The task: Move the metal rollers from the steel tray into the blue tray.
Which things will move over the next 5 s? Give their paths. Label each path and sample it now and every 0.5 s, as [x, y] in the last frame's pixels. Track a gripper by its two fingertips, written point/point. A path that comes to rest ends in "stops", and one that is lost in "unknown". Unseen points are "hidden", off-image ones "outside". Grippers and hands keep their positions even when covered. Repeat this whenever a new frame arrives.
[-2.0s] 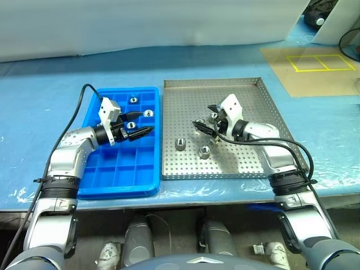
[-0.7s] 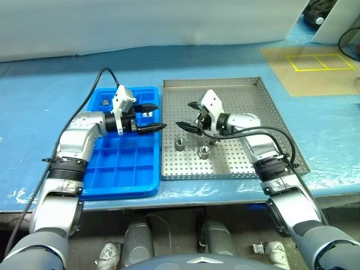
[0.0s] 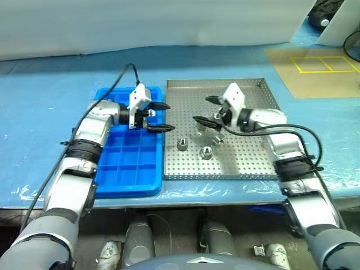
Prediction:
metal roller: [202, 126] [193, 123] [190, 123] [189, 123] [182, 124] [147, 125] [113, 126] [90, 138] [99, 148] [102, 151] hidden
metal roller: [182, 144] [175, 145] [172, 145] [171, 145] [171, 145] [178, 145] [186, 145] [190, 145] [190, 145] [190, 145] [182, 144]
metal roller: [206, 152] [199, 151] [197, 150] [196, 150] [196, 151] [203, 152] [210, 154] [214, 154] [214, 154] [214, 154] [206, 152]
metal roller: [216, 118] [208, 117] [204, 116] [203, 116] [201, 116] hidden hidden hidden hidden hidden hidden
metal roller: [217, 139] [209, 137] [207, 137] [205, 136] [205, 137] [213, 138] [220, 140] [224, 142] [224, 141] [224, 141] [216, 139]
blue compartment tray: [123, 140] [114, 143] [110, 145] [109, 146] [109, 146] [117, 142] [125, 139] [130, 137] [130, 137] [130, 137] [121, 140]
left gripper: [171, 107]/[175, 128] [195, 111]/[202, 129] [190, 115]/[197, 129] [191, 117]/[199, 128] [184, 120]/[189, 129] [148, 120]/[156, 130] [112, 121]/[123, 131] [91, 133]/[102, 141] [97, 138]/[107, 148] [119, 107]/[134, 123] [143, 116]/[151, 134]
right gripper: [205, 98]/[192, 118] [222, 112]/[209, 136] [232, 115]/[215, 136] [235, 115]/[217, 136] [230, 113]/[213, 134] [205, 112]/[193, 134] [180, 111]/[174, 134] [159, 109]/[156, 134] [160, 109]/[157, 134] [167, 106]/[163, 131] [189, 111]/[180, 135]

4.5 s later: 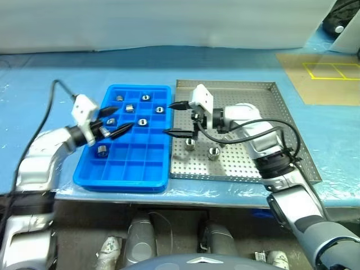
metal roller: [190, 145] [182, 144] [175, 144] [172, 144] [172, 145] [174, 145] [177, 147] [171, 147] [170, 145] [164, 137] [135, 142]
metal roller: [214, 154] [206, 152] [198, 150] [195, 150] [195, 150] [197, 151] [201, 153] [194, 152] [194, 151] [195, 153] [205, 154]
metal roller: [224, 141] [216, 139] [208, 137] [205, 136] [205, 137] [208, 138] [210, 140] [204, 139] [203, 138] [204, 138] [215, 141]
blue compartment tray: [130, 137] [121, 140] [113, 144] [110, 145] [110, 146] [113, 146] [117, 147] [107, 150] [107, 150] [105, 150] [118, 144]
left gripper: [119, 107]/[134, 123] [143, 116]/[151, 134] [168, 124]/[168, 144] [174, 128]/[169, 149] [175, 135]/[169, 155] [177, 137]/[174, 151] [182, 138]/[178, 152] [182, 145]/[177, 159] [180, 144]/[177, 156] [173, 133]/[172, 144] [142, 135]/[145, 146]
right gripper: [167, 106]/[163, 131] [189, 111]/[180, 135] [210, 115]/[198, 138] [218, 117]/[204, 139] [219, 115]/[202, 137] [219, 116]/[202, 137] [218, 116]/[202, 136] [217, 115]/[201, 135] [217, 114]/[201, 134] [204, 112]/[191, 135] [179, 114]/[172, 138]

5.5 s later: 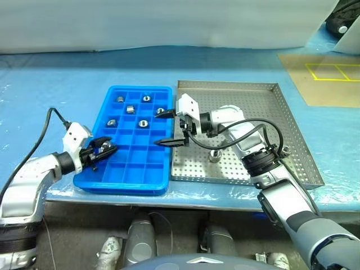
metal roller: hidden hidden [101, 152] hidden hidden [73, 173] [65, 171] [54, 168] hidden hidden hidden
metal roller: [106, 147] [116, 134] [125, 138] hidden hidden [96, 150] hidden hidden hidden hidden [102, 134]
metal roller: [215, 156] [211, 155] [212, 155] [202, 152] [195, 151] [190, 150] [177, 146] [162, 140] [136, 132] [105, 134] [79, 140]
metal roller: hidden hidden hidden [209, 118] [202, 117] [195, 116] [195, 116] [195, 116] [204, 117] [217, 119] [218, 119]
metal roller: [226, 143] [221, 142] [222, 142] [212, 138] [205, 136] [199, 135] [200, 134] [202, 132] [209, 132] hidden hidden
blue compartment tray: [131, 138] [127, 139] [129, 138] [116, 142] [108, 146] [100, 150] [94, 151] [85, 151] [89, 147] [103, 140] [105, 140]
left gripper: [111, 138]/[118, 147] [120, 127]/[127, 135] [132, 111]/[143, 123] [183, 113]/[188, 128] [192, 127]/[193, 142] [197, 142]/[196, 157] [184, 140]/[184, 154] [168, 135]/[171, 147] [141, 127]/[146, 137] [110, 129]/[117, 139] [84, 134]/[93, 145]
right gripper: [155, 116]/[154, 142] [164, 116]/[161, 142] [168, 116]/[163, 141] [205, 119]/[194, 142] [219, 125]/[206, 146] [233, 131]/[216, 151] [221, 125]/[206, 146] [207, 118]/[195, 140] [187, 112]/[178, 135] [169, 118]/[164, 142] [163, 118]/[159, 143]

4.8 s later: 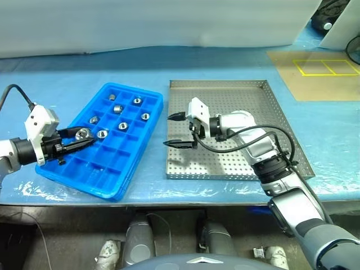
metal roller: hidden [73, 146] [73, 146] [73, 146] [73, 146] [74, 146] [90, 149] [100, 154] [98, 155] [96, 156] [93, 158]
metal roller: [102, 134] [102, 134] [102, 134] [101, 134] [100, 134] [101, 134] [113, 134] [121, 137] hidden hidden hidden
metal roller: [83, 135] [72, 149] [69, 158] [72, 166] [76, 170] [78, 169] [100, 168] [113, 172] [112, 172] [112, 173] [110, 175]
metal roller: [218, 119] hidden hidden hidden hidden hidden hidden hidden [216, 119] [214, 119] [211, 118]
metal roller: hidden hidden hidden hidden hidden [247, 119] [250, 118] hidden [260, 105] [259, 103] [258, 100]
blue compartment tray: [105, 140] [105, 140] [105, 140] [104, 140] [104, 140] [106, 139] [118, 138] [126, 137] [124, 138] [122, 139] [119, 141]
left gripper: [88, 128]/[97, 139] [78, 142]/[86, 153] [73, 152]/[83, 162] [75, 151]/[87, 162] [82, 141]/[94, 153] [87, 141]/[99, 153] [99, 141]/[110, 154] [114, 135]/[122, 149] [139, 123]/[146, 137] [153, 117]/[160, 131] [156, 119]/[162, 132]
right gripper: [167, 118]/[163, 143] [157, 117]/[154, 143] [158, 118]/[155, 143] [160, 118]/[156, 143] [143, 118]/[141, 145] [119, 125]/[121, 146] [137, 126]/[139, 136] [177, 107]/[173, 123] [208, 100]/[196, 116] [215, 104]/[201, 118] [210, 112]/[197, 124]

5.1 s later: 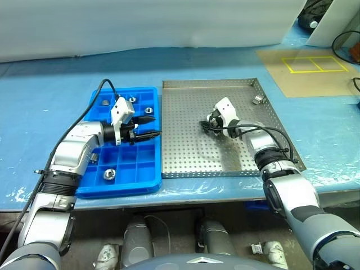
metal roller: [110, 174] [108, 175] [111, 173] [113, 172] [114, 172] [113, 172] [109, 174] [108, 175] [114, 171] [103, 178] [107, 176]
metal roller: [211, 118] [210, 117] [176, 129] [143, 140] [132, 150] [135, 152] [132, 153] [130, 154] [136, 152] [125, 156] [129, 155]
metal roller: [258, 100] [256, 99] [261, 101] [265, 102] [266, 102] [266, 102] hidden hidden hidden [246, 94] hidden
metal roller: hidden hidden hidden [273, 146] [273, 146] [273, 146] hidden hidden [272, 144] [259, 136] hidden
blue compartment tray: [119, 141] [118, 141] [121, 140] [124, 138] [124, 138] [124, 138] [119, 140] [118, 140] [124, 137] [112, 143] [116, 141]
left gripper: [156, 119]/[161, 132] [141, 117]/[147, 131] [123, 122]/[132, 136] [105, 128]/[117, 141] [105, 127]/[116, 141] [115, 121]/[125, 135] [133, 121]/[141, 135] [141, 129]/[149, 143] [146, 128]/[154, 141] [158, 123]/[166, 136] [160, 127]/[167, 140]
right gripper: [211, 112]/[199, 122] [211, 112]/[201, 120] [174, 124]/[168, 134] [136, 136]/[134, 148] [127, 134]/[124, 154] [149, 105]/[144, 126] [200, 74]/[193, 86] [209, 49]/[204, 59] [253, 73]/[246, 83] [257, 81]/[250, 92] [240, 87]/[234, 101]

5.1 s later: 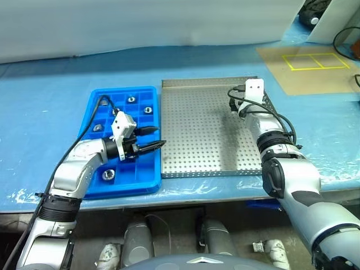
metal roller: hidden hidden hidden hidden hidden hidden hidden hidden hidden [86, 164] [97, 157]
metal roller: hidden hidden hidden hidden hidden hidden hidden hidden hidden [106, 144] [118, 138]
metal roller: [109, 175] [108, 175] [107, 175] [107, 176] [107, 177] [108, 176] [107, 176] [107, 176] [106, 177] [102, 180] [112, 173]
metal roller: hidden hidden hidden hidden [255, 97] [256, 98] [253, 97] [253, 98] [251, 97] [250, 95] [264, 100]
metal roller: hidden hidden hidden hidden [264, 139] [265, 140] [263, 139] [261, 138] [258, 137] [219, 116] [168, 135]
blue compartment tray: [118, 141] [118, 141] [117, 141] [116, 141] [116, 142] [117, 142] [116, 142] [116, 142] [115, 143] [111, 145] [123, 138]
left gripper: [159, 128]/[166, 141] [157, 128]/[166, 141] [159, 126]/[167, 139] [160, 124]/[169, 138] [162, 123]/[169, 136] [161, 123]/[168, 136] [163, 125]/[170, 138] [162, 128]/[169, 141] [163, 128]/[169, 141] [143, 115]/[148, 132] [117, 125]/[124, 141]
right gripper: [235, 88]/[230, 102] [242, 89]/[235, 105] [251, 87]/[241, 100] [261, 86]/[246, 96] [266, 95]/[246, 103] [278, 117]/[256, 126] [272, 128]/[252, 138] [267, 131]/[251, 141] [263, 132]/[251, 139] [220, 111]/[211, 121] [167, 129]/[163, 142]

